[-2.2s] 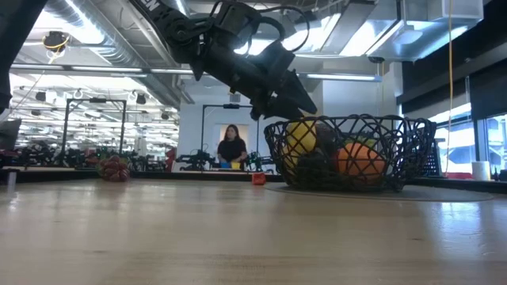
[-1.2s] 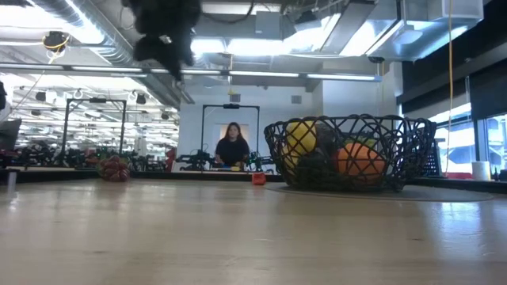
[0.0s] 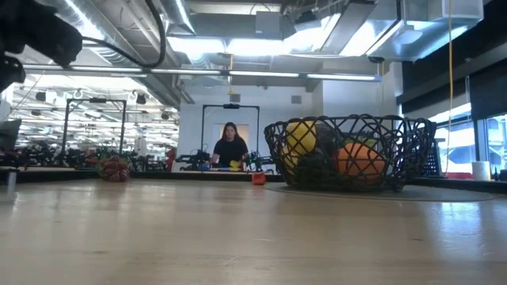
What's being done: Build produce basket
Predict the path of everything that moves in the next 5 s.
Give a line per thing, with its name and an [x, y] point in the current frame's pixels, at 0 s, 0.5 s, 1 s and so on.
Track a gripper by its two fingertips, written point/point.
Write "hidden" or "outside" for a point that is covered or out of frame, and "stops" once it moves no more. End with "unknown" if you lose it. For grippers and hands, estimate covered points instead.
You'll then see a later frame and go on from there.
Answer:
string of red onions: hidden hidden hidden hidden hidden [32, 35] [97, 40] [163, 45] [187, 46] [185, 41] [187, 36]
robot's left gripper: outside outside outside outside [16, 62]/[15, 62] [73, 6]/[72, 6] outside outside outside outside outside

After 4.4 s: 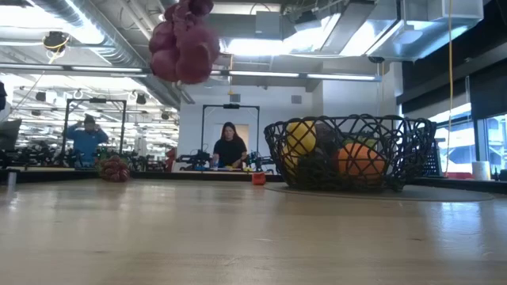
string of red onions: [185, 43] [187, 35] [187, 39] [196, 42] [242, 38] [289, 34] [335, 32] [363, 44] [381, 60] [390, 78] [392, 95]
robot's right gripper: outside outside outside outside outside outside outside outside [363, 13]/[364, 12] [382, 42]/[383, 41] [374, 63]/[375, 63]

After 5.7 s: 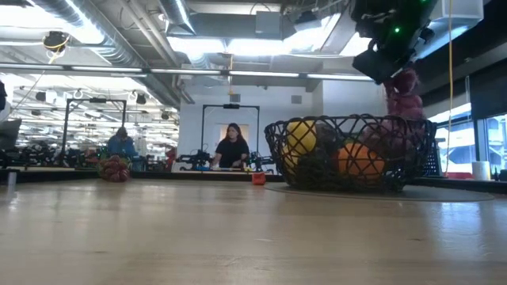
string of red onions: [396, 120] [394, 122] [390, 125] [381, 130] [372, 134] stops
robot's left gripper: outside outside [176, 1]/outside [121, 8]/[125, 0] [59, 42]/[59, 35] [62, 60]/[64, 54] [83, 61]/[85, 55] [85, 59]/[87, 53] [89, 61]/[93, 55] stops
robot's right gripper: [378, 84]/[382, 81] [366, 75]/[373, 69] [349, 34]/[357, 31] outside/[333, 1] outside [326, 9]/[327, 13] [309, 89]/[305, 89] [304, 135]/[301, 134] [301, 140]/[297, 139] [301, 143]/[297, 142] [299, 145]/[299, 145]

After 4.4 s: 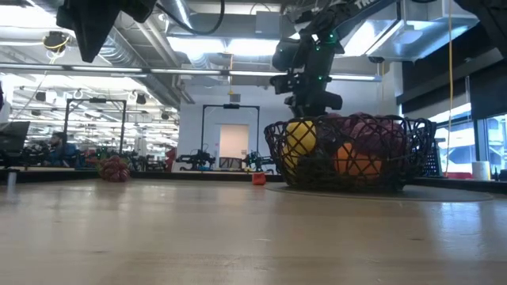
string of red onions: [371, 135] [370, 133] [368, 123] [364, 102] [378, 88] [413, 94] [410, 100] [396, 111] [387, 119] [385, 125] [383, 130]
robot's left gripper: [89, 61]/[93, 55] [90, 61]/[94, 55] [90, 61]/[94, 55] [92, 61]/[94, 55] [126, 66]/[129, 61] [146, 70]/[148, 65] stops
robot's right gripper: [301, 140]/[297, 139] [299, 146]/[298, 145] [299, 110]/[299, 110] [318, 68]/[318, 68] [346, 45]/[346, 45] [375, 54]/[375, 54] [361, 81]/[361, 81] [335, 89]/[335, 89] [336, 103]/[336, 103] stops

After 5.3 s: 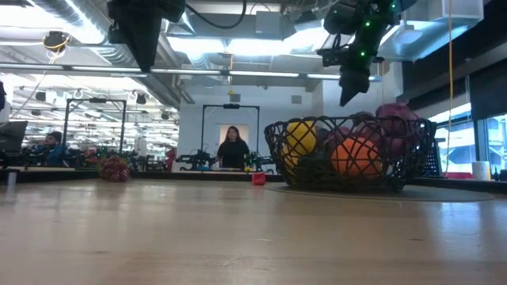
robot's left gripper: [148, 70]/[151, 65] [143, 68]/[146, 63] [119, 39]/[122, 31] [50, 31]/[53, 22] outside/[6, 20] outside outside outside outside outside outside
robot's right gripper: [340, 106]/[341, 103] [329, 56]/[330, 54] outside/[316, 2] outside outside outside outside stops

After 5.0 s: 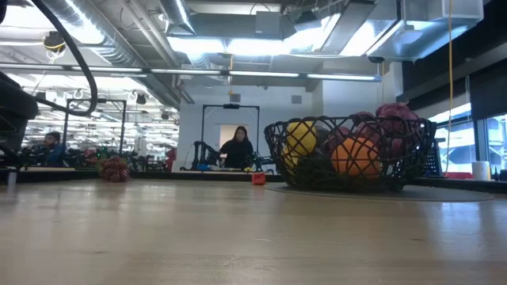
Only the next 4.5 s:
red chili pepper: hidden hidden hidden [207, 28] [215, 6] [216, 7] [223, 3] [219, 3] [214, 3] [211, 3]
robot's left gripper: outside outside [64, 123]/[64, 123] [208, 30]/[208, 30] outside outside outside outside outside outside

